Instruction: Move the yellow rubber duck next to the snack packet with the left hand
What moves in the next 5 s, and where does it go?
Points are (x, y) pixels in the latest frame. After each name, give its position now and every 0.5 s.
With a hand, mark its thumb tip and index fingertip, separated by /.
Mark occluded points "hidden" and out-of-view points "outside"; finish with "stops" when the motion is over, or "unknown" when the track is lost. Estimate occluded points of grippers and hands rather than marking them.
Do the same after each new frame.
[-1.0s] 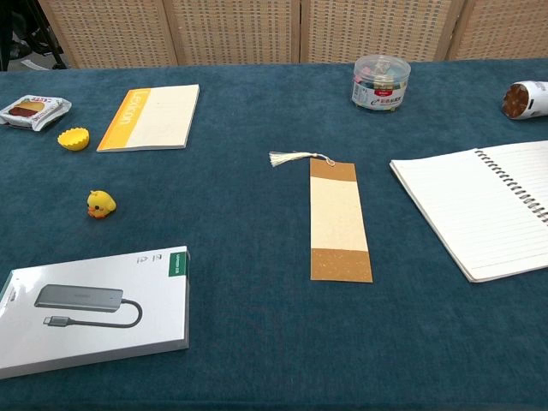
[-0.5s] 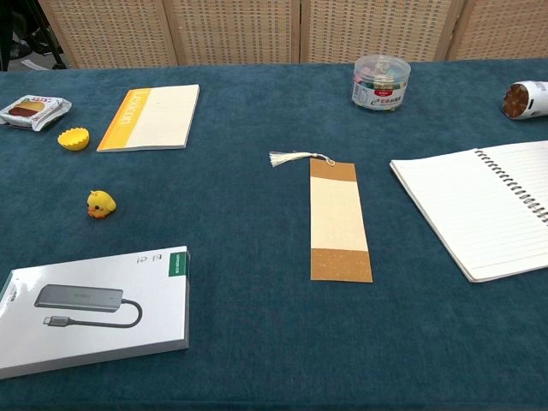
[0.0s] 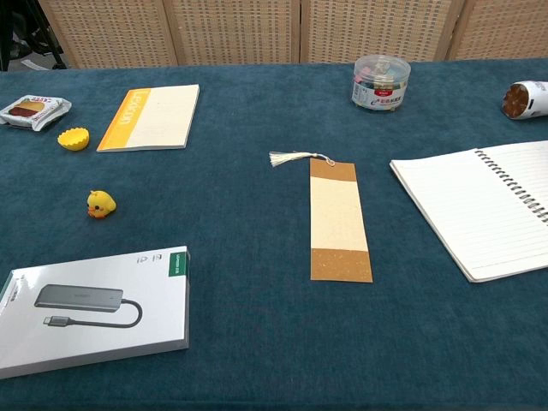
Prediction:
left robot hand: outside outside outside (8, 166)/(20, 130) (43, 180)/(75, 151) (59, 192)/(90, 165) (77, 200)/(107, 176) (87, 206)/(116, 182) (89, 210)/(117, 188) (90, 212)/(116, 193) (90, 211)/(113, 198)

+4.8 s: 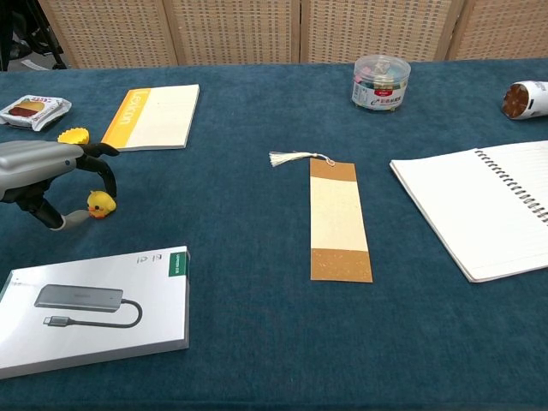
yellow rubber duck: (101, 205) (101, 205) (92, 191) (61, 159) (35, 128) (35, 118) (51, 122) (63, 124) (66, 128) (71, 133) (74, 134)
left robot hand: (89, 213)/(113, 197) (90, 208)/(112, 200) (81, 192)/(103, 185) (51, 161)/(73, 153) (26, 131)/(47, 122) (28, 119)/(46, 113) (44, 122)/(59, 116) (56, 125)/(71, 119) (59, 129)/(73, 122) (62, 136)/(76, 111) (64, 127)/(77, 79)

